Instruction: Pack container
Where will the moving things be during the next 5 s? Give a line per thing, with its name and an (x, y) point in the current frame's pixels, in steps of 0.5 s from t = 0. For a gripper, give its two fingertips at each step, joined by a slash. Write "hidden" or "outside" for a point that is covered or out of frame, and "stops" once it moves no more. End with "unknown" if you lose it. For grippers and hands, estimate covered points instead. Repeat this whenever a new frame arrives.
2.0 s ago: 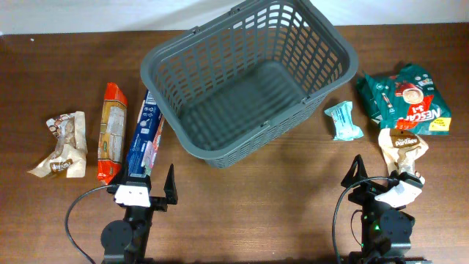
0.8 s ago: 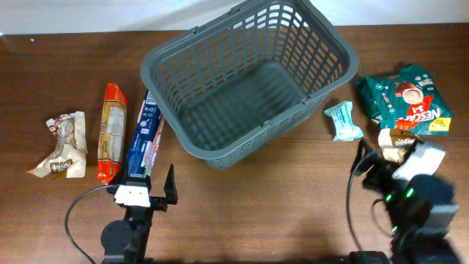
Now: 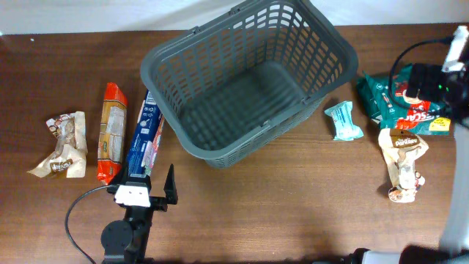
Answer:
grey plastic basket: (248, 83) (248, 83) (248, 83) (248, 83) (248, 83) (244, 80) (246, 70) (248, 63) stops
robot's right gripper: (416, 79)/(466, 85) (388, 90)/(428, 92) (382, 46)/(421, 46) (325, 48)/(364, 36) (322, 55)/(353, 45) (334, 57)/(340, 55) (336, 72)/(342, 72) (330, 75)/(340, 78) (335, 40)/(372, 45) (462, 39)/outside (376, 92)/(413, 96)

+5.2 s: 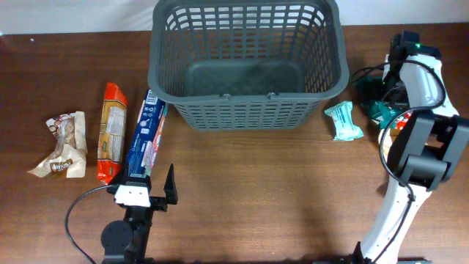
green Nescafe coffee bag: (405, 100) (406, 101) (400, 100) (375, 95) (370, 95) (369, 96) (367, 96) (364, 96) (380, 91) (406, 67) (401, 42)
small teal packet: (343, 121) (343, 121) (343, 121) (328, 136) (320, 144) stops
robot's right gripper: (367, 106)/(401, 109) (387, 106)/(388, 106) (395, 96)/(395, 96) outside (414, 52)/(437, 59) (397, 82)/(427, 96) (379, 99)/(393, 107) (381, 100)/(382, 100) (395, 97)/(395, 97) (429, 63)/(429, 63) outside

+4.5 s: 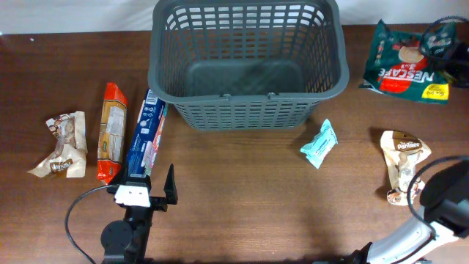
green Nescafe coffee bag: (408, 65) (401, 40) (371, 26) (298, 38) (285, 51) (278, 70) (269, 84) stops
beige Pantree snack pouch: (405, 166) (405, 166) (405, 166) (405, 166) (405, 166) (405, 166) (405, 166) (405, 166) (405, 166) (405, 166) (421, 117)
robot's right gripper: (431, 61)/(431, 61) outside (389, 2)/(389, 2) (313, 20)/(313, 20) (295, 36)/(295, 36) (286, 45)/(295, 47) (313, 12)/(334, 14) outside (402, 149)/(431, 159) (394, 172)/(421, 180) (404, 158)/(405, 158)

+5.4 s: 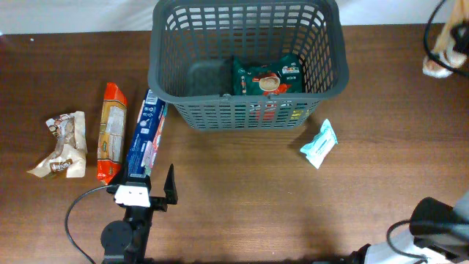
beige Pantree snack pouch: (449, 35) (278, 25) (211, 33) (207, 51) (207, 77) (207, 79) (207, 82) stops
small teal packet: (320, 144) (320, 144) (320, 144) (320, 144) hidden hidden hidden (320, 144) (320, 145) (321, 145) (337, 142)
robot's right gripper: (453, 28)/(453, 28) (270, 15)/(270, 15) (209, 35)/(210, 34) (202, 60)/(202, 60) (194, 68)/(212, 70) (242, 16)/(263, 16) (459, 9)/outside (339, 96)/(354, 108) (316, 120)/(331, 133) (318, 127)/(335, 140) (324, 145)/(333, 152)

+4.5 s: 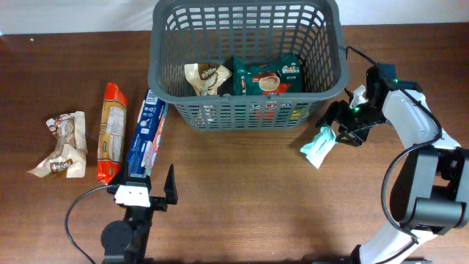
small teal packet: (320, 145) (336, 142) (352, 139) (379, 51) (301, 31) (252, 47) (234, 66) (227, 89) stops
robot's right gripper: (318, 126)/(334, 139) (322, 144)/(334, 154) (356, 135)/(357, 135) (400, 29)/(400, 29) (292, 25)/(293, 24) (243, 39)/(243, 39) (231, 61)/(232, 61) (228, 73)/(242, 57) (352, 3)/outside (442, 36)/outside (413, 67)/(447, 90)

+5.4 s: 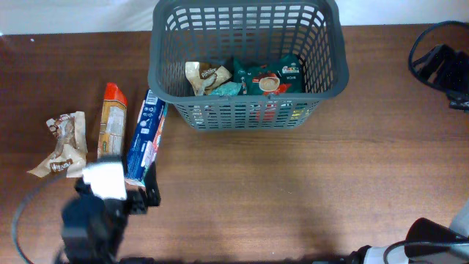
long blue tissue pack: (146, 137) (146, 137) (146, 137) (145, 137) (132, 95) (205, 35) (268, 26) (251, 45) (243, 54) stops
robot's left gripper: (108, 162)/(153, 161) (129, 144)/(168, 146) (128, 141)/(155, 145) (141, 148)/(153, 149) (131, 103)/(135, 103) (132, 13)/(138, 17) (235, 19)/(236, 26) (233, 31)/(236, 48) outside/(171, 25) (65, 87)/(108, 86) (103, 126)/(135, 123)

